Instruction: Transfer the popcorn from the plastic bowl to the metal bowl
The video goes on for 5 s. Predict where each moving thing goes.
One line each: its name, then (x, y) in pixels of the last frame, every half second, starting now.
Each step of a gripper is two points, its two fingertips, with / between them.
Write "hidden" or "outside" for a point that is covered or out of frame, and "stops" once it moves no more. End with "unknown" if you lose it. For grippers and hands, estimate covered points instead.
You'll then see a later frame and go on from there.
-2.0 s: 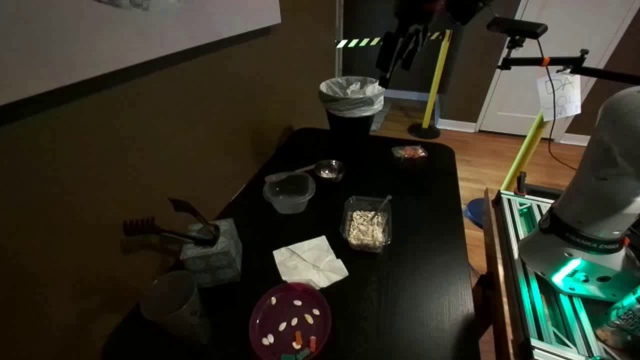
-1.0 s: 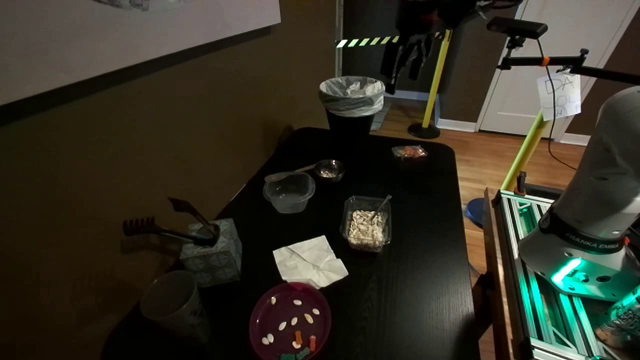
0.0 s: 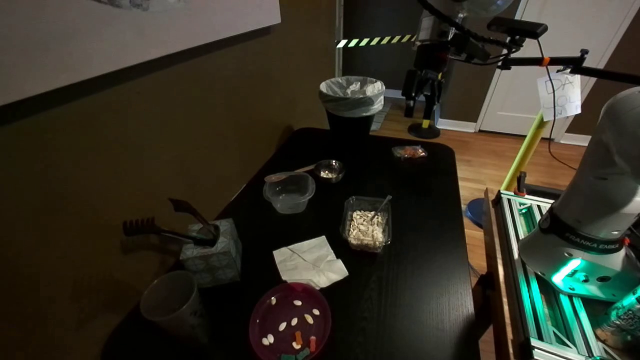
gripper: (427, 120)/(410, 118) (422, 123)/(402, 115) (421, 128)/(400, 117) (419, 126)/(399, 115) (410, 145)/(394, 135) (415, 168)/(401, 158) (409, 168)/(398, 155) (404, 186)/(397, 174) (401, 189)/(393, 177) (399, 194)/(391, 184) (393, 200)/(386, 192)

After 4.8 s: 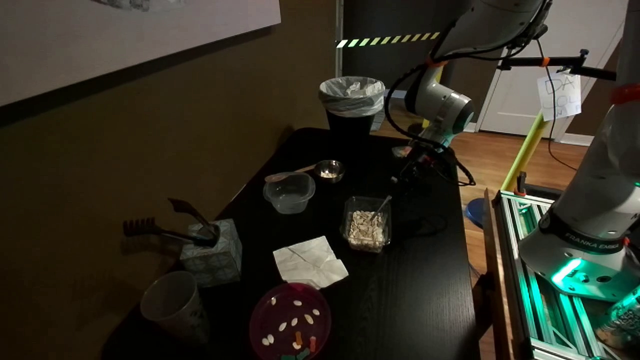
gripper: (397, 200)/(390, 191) (388, 200)/(380, 192) (388, 201)/(379, 193) (389, 199)/(380, 191) (395, 202)/(385, 192) (394, 202)/(385, 192) (394, 202)/(386, 192) (391, 201)/(382, 192) (388, 200)/(380, 190) stops

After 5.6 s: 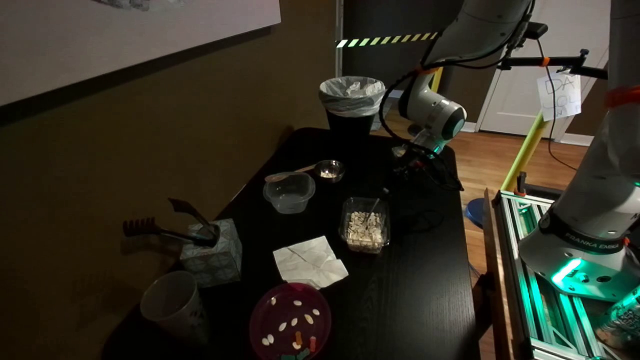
metal spoon: (371, 211) (374, 206) (382, 212) (379, 208) (370, 189) (358, 165) (349, 153) (344, 152) stops
spoonful of popcorn: (366, 225) (366, 223) (371, 228) (368, 224) (359, 202) (346, 172) (336, 157) (331, 155) (331, 157) (330, 165) (329, 172)
gripper: (382, 201)/(381, 200) (383, 191)/(383, 191) (392, 200)/(392, 200) (391, 197)/(391, 197) (386, 173)/(386, 172) (375, 152)/(375, 151) (367, 151)/(367, 150) (361, 149)/(361, 148) stops

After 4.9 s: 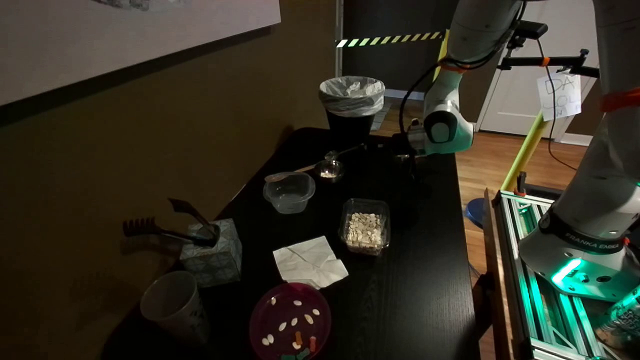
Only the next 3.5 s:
metal spoon: (344, 152) (349, 167) (357, 183) (380, 191) (381, 201) (377, 207) (378, 206) (374, 213)
gripper: (359, 150)/(358, 150) (362, 162)/(362, 162) (372, 174)/(372, 173) (393, 177)/(393, 176) (395, 183)/(395, 183) (389, 188)/(389, 188) stops

